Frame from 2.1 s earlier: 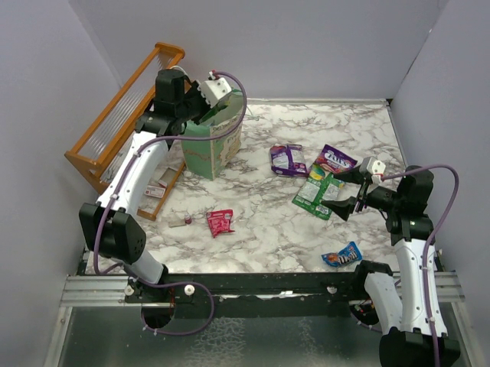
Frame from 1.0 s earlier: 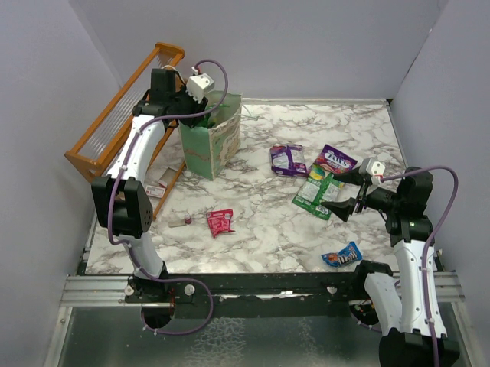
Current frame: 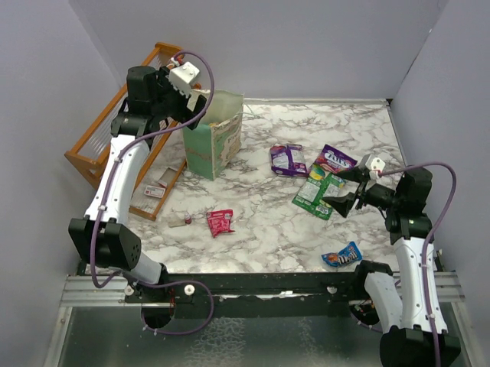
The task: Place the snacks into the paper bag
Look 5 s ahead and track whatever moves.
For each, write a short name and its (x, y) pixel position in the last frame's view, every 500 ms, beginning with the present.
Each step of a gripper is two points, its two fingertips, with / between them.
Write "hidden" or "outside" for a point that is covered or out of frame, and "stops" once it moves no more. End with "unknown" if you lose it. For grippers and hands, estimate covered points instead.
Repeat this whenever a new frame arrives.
green snack packet: (318, 192) (318, 192) (318, 192) (318, 192) (318, 192) (315, 192) (307, 192) (292, 198) (291, 205) (291, 209) (289, 204)
robot's left gripper: (181, 93)/(205, 111) (187, 120)/(210, 137) (193, 148)/(213, 167) (204, 164)/(221, 187) (216, 171)/(229, 197) (218, 169)/(231, 195) (229, 156)/(241, 181) (260, 163)/(266, 189) (291, 181)/(294, 202) (300, 190)/(300, 195) (298, 192)/(298, 196)
robot's right gripper: (323, 196)/(337, 173) (327, 188)/(345, 170) (333, 178)/(353, 166) (332, 179)/(346, 171) (332, 186)/(339, 181) (332, 186)/(333, 185) (324, 182)/(325, 180) (312, 192)/(313, 190) (312, 200)/(312, 198) (312, 200)/(313, 197) (313, 203)/(316, 189)

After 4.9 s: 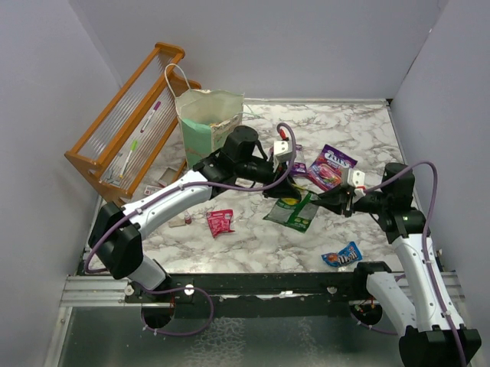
green snack packet: (292, 208) (274, 188) (243, 151) (205, 114) (200, 97) (212, 83) (219, 96) (221, 105) (215, 109) (211, 112) (210, 115)
robot's left gripper: (300, 192)/(300, 195) (284, 183)/(285, 187) (247, 134)/(249, 138) (199, 100)/(203, 103) (192, 84)/(196, 86) (207, 71)/(211, 75) (221, 80)/(224, 84) (216, 94)/(218, 98) (212, 100)/(214, 102) (207, 103)/(210, 105) (206, 108)/(209, 110)
robot's right gripper: (313, 200)/(314, 196) (313, 205)/(319, 180) stops

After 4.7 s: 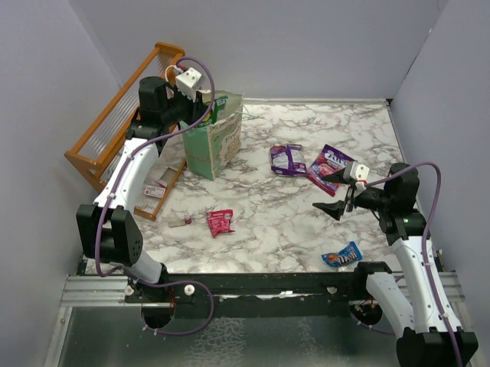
green snack packet: (210, 113) (210, 117) (211, 119) hidden hidden (213, 125) stops
robot's left gripper: (206, 105)/(209, 107) (206, 111)/(209, 113) (205, 114)/(210, 117) (204, 115)/(211, 121) (199, 105)/(213, 114) (192, 97)/(211, 110) (175, 125)/(199, 145) (184, 173)/(202, 195) (188, 178)/(206, 199) stops
robot's right gripper: (313, 202)/(322, 177) (313, 202)/(322, 177) (313, 203)/(322, 177) (313, 203)/(322, 177) (313, 203)/(322, 177) (313, 202)/(323, 177) (316, 195)/(328, 173) (324, 181)/(343, 168) (340, 159)/(360, 158) (346, 160)/(363, 162) (340, 162)/(351, 164)

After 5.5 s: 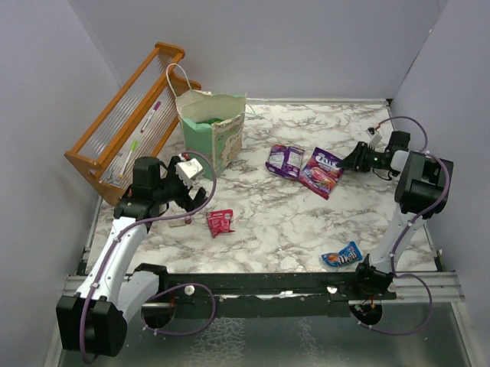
purple and red Fox's candy packet: (322, 173) (319, 174) (311, 187) (302, 203) (298, 214) (300, 215) (301, 213) (290, 196) (259, 153) (229, 110) (212, 95)
robot's left gripper: (192, 177)/(208, 198) (198, 170)/(213, 190) (211, 165)/(222, 187) (250, 172)/(253, 195) (275, 180)/(273, 204) (290, 194)/(287, 215) (290, 206)/(290, 214) (287, 207)/(287, 207) (262, 170)/(262, 170) (214, 112)/(214, 112) (201, 95)/(202, 95)
robot's right gripper: (337, 165)/(341, 167) (336, 168)/(336, 168) (341, 166)/(342, 165) (324, 188)/(325, 186) (308, 202)/(308, 200) (308, 202)/(308, 200) (308, 201)/(308, 199) (308, 204)/(309, 190) (309, 206)/(313, 180) stops

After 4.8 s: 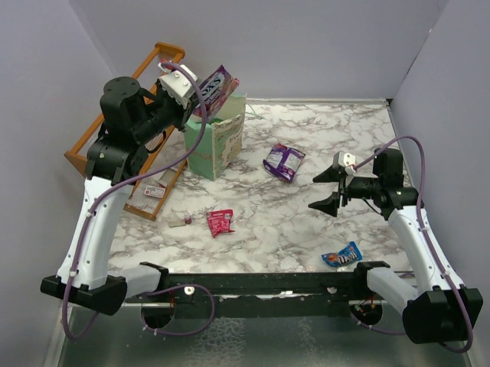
purple and red Fox's candy packet: (214, 93) (210, 97) (212, 100) (216, 107) (219, 113) (219, 116) stops
robot's left gripper: (201, 97)/(201, 97) (201, 95)/(201, 95) (205, 93)/(205, 93) (208, 96)/(209, 96) (206, 109)/(207, 110) (194, 101)/(204, 111) (177, 86)/(203, 104) (175, 116)/(201, 134) (184, 146)/(207, 166) (187, 148)/(209, 168) (202, 152)/(218, 174)
robot's right gripper: (309, 204)/(313, 179) (309, 204)/(313, 179) (309, 204)/(313, 179) (308, 204)/(313, 180) (308, 203)/(313, 179) (308, 204)/(313, 180) (309, 198)/(317, 176) (302, 192)/(311, 174) (284, 185)/(291, 174) (281, 183)/(285, 177) (284, 178)/(285, 176)

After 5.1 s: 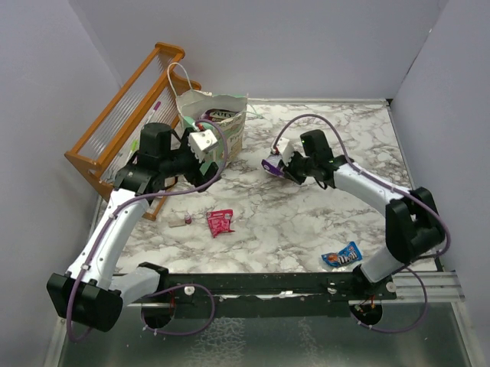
purple and white snack packet: (280, 166) (276, 202) (281, 211) (282, 213) (283, 213) (278, 212) (268, 199) (248, 163) (221, 120) (210, 92) (211, 80)
robot's left gripper: (207, 154)/(222, 177) (241, 180)/(244, 206) (266, 185)/(264, 213) (278, 195)/(275, 220) (278, 206)/(278, 216) (275, 209)/(275, 211) (262, 196)/(262, 198) (237, 158)/(238, 161) (201, 118)/(203, 120) (202, 91)/(204, 93) (202, 88)/(204, 90)
robot's right gripper: (283, 177)/(284, 175) (289, 202)/(289, 200) (291, 203)/(291, 200) (291, 204)/(291, 202) (292, 203)/(292, 201) (294, 206)/(297, 189) (303, 198)/(309, 178) stops

